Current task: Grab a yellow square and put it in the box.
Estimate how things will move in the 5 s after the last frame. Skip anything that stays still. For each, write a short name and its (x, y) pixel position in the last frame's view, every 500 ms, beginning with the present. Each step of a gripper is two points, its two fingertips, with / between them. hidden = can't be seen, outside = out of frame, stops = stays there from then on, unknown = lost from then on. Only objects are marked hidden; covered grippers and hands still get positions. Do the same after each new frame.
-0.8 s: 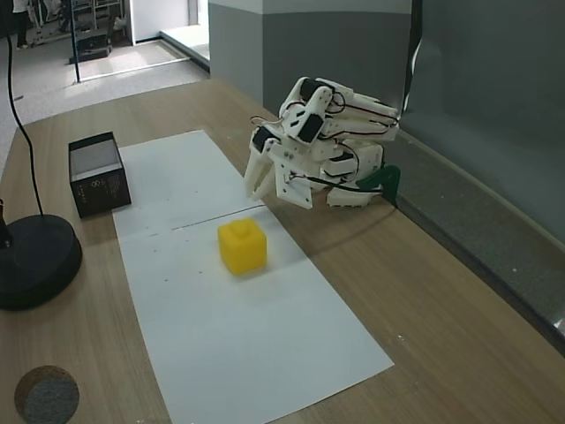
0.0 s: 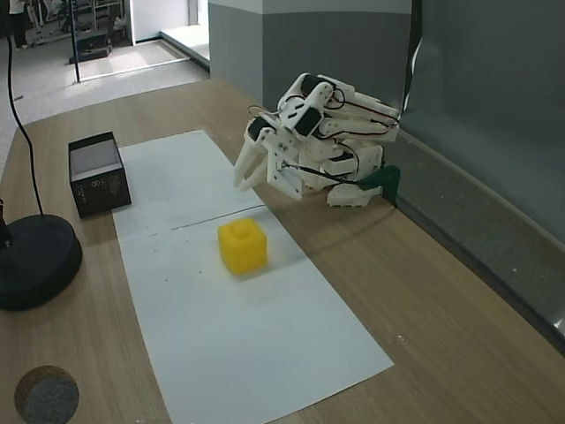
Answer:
yellow cube block: (242, 246) (242, 246) (242, 246) (242, 246) (242, 246) (243, 246) (233, 239) (146, 130) (96, 118) (90, 156) (90, 174)
gripper: (241, 190)/(240, 189) (225, 120)/(209, 88) (258, 140)/(218, 137) (270, 195)/(234, 226) (262, 216)/(225, 249) (257, 233)/(220, 266) (254, 239)/(234, 256) (126, 91)/(104, 79) (100, 132)/(81, 121) (102, 168)/(83, 159) (103, 141)/(89, 134)

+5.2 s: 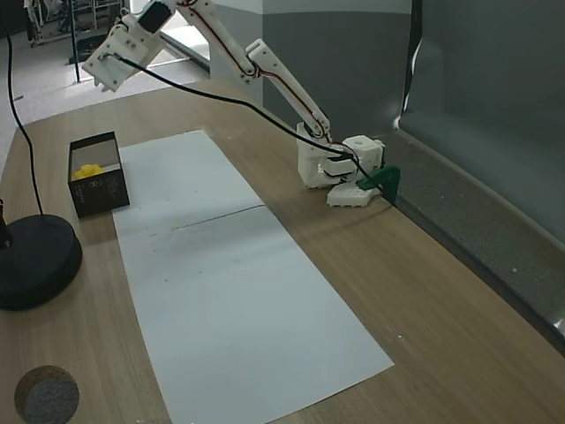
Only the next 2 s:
gripper: (100, 88)/(97, 86) (198, 36)/(196, 34) (246, 63)/(246, 63) (244, 98)/(244, 98) (224, 164)/(224, 164)

